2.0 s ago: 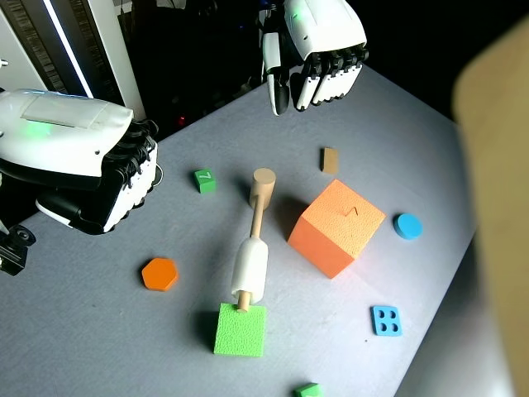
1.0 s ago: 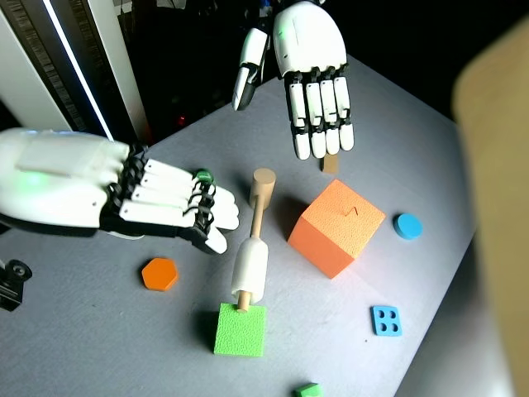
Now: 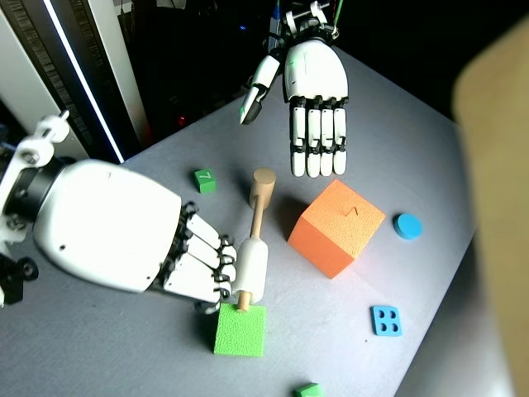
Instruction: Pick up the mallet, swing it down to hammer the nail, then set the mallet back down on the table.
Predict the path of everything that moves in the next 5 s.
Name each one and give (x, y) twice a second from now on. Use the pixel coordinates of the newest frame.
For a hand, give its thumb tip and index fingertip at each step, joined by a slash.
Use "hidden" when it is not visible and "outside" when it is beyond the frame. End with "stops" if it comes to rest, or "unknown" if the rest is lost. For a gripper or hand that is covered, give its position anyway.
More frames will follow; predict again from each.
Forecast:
wooden mallet with white grip: (253, 243) (253, 243) (253, 243) (253, 243) (253, 243) (253, 243) (252, 244) (252, 244) (250, 244) (244, 242) (233, 235)
left robot hand: (174, 241)/(235, 253) (218, 241)/(274, 251) (246, 241)/(296, 248) (252, 242)/(299, 247) (253, 246)/(297, 253) (253, 246)/(293, 253) (252, 245)/(285, 252) (252, 245)/(277, 252) (250, 243)/(264, 249) (245, 239)/(255, 245) (235, 230)/(246, 237)
right robot hand: (243, 122)/(298, 175) (257, 136)/(312, 184) (264, 142)/(320, 190) (268, 147)/(324, 195) (273, 151)/(330, 197) stops

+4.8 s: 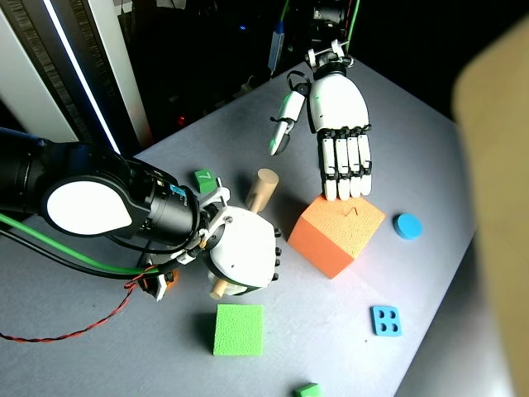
wooden mallet with white grip: (241, 237) (220, 233) (227, 234) (254, 219) (279, 216) (302, 230) (320, 234) (295, 259) (314, 256) (327, 243) (298, 260)
left robot hand: (242, 233)/(251, 240) (225, 225)/(237, 234) (244, 222)/(273, 243) (268, 208)/(298, 233) (279, 202)/(305, 228) (289, 207)/(319, 239) (302, 208)/(334, 243) (288, 235)/(311, 264) (304, 229)/(329, 261) (313, 217)/(342, 251) (292, 238)/(313, 264)

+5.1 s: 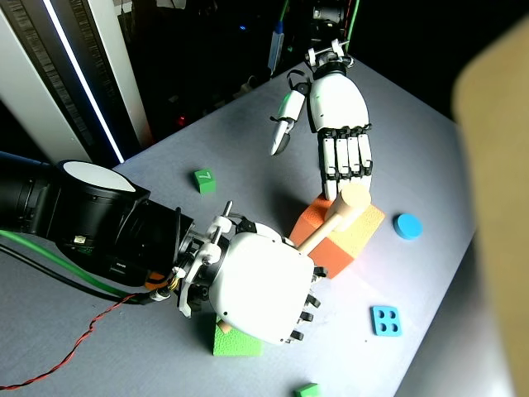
wooden mallet with white grip: (290, 265) (301, 258) (260, 234) (214, 230) (236, 240) (241, 230) (244, 228) (246, 234) (245, 246) stops
left robot hand: (286, 243)/(306, 268) (294, 235)/(319, 264) (255, 212)/(281, 241) (212, 208)/(233, 234) (233, 222)/(251, 240) (237, 214)/(250, 232) (235, 210)/(273, 239) (229, 208)/(284, 245) (213, 207)/(259, 244) (187, 198)/(206, 234) (161, 189)/(153, 225)
right robot hand: (273, 154)/(331, 199) (273, 154)/(331, 199) (273, 154)/(331, 199) (273, 154)/(331, 199) (273, 154)/(331, 199) (277, 150)/(336, 197) (281, 143)/(344, 193) (281, 139)/(346, 190) (278, 138)/(338, 183) (274, 137)/(324, 167) (271, 137)/(311, 150)

